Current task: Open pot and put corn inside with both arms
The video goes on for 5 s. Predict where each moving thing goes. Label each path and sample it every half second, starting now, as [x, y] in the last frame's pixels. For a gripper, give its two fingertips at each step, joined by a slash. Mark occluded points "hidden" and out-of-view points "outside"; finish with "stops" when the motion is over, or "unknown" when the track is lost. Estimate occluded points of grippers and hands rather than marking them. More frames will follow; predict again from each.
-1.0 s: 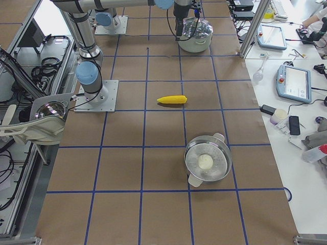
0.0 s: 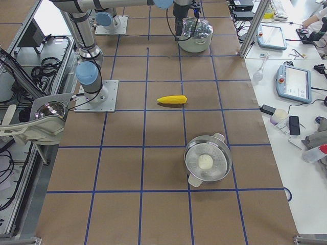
yellow corn cob: [172, 100] [172, 100] [172, 100] [172, 100] [172, 100] [172, 100] [172, 100] [173, 100] [174, 100] [175, 100] [179, 92]
left gripper: [177, 41]/[178, 37] [177, 41]/[177, 37] [176, 42]/[177, 38] [176, 45]/[177, 41] [177, 56]/[178, 51] [179, 67]/[179, 62] [177, 82]/[177, 77] [173, 94]/[174, 89] [174, 97]/[175, 92] [175, 100]/[176, 96] [179, 95]/[180, 90]

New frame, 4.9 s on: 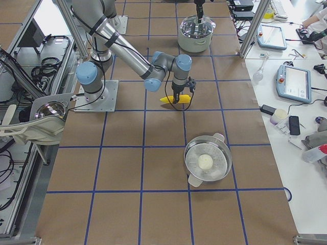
yellow corn cob: [176, 100] [190, 69] [194, 51] [197, 34] [199, 25] [197, 35] stops
glass pot lid: [198, 24] [200, 13] [192, 10] [184, 8] [178, 8] [176, 13] [175, 16] stops
left gripper: [176, 103]/[176, 98] [190, 72]/[190, 68] [194, 54]/[194, 50] [196, 37]/[197, 33] [199, 28]/[198, 24] [201, 30]/[201, 25] [200, 29]/[200, 25] [194, 31]/[194, 27] [181, 39]/[181, 35] [173, 41]/[174, 37] [171, 42]/[172, 38]
right gripper: [200, 21]/[200, 18] [201, 8]/[201, 5] [194, 5]/[194, 2] [186, 4]/[186, 2] [180, 5]/[180, 2] [178, 9]/[178, 7] [178, 13]/[178, 10] [178, 14]/[178, 12] [178, 13]/[178, 10] [180, 12]/[180, 9] [183, 14]/[183, 11]

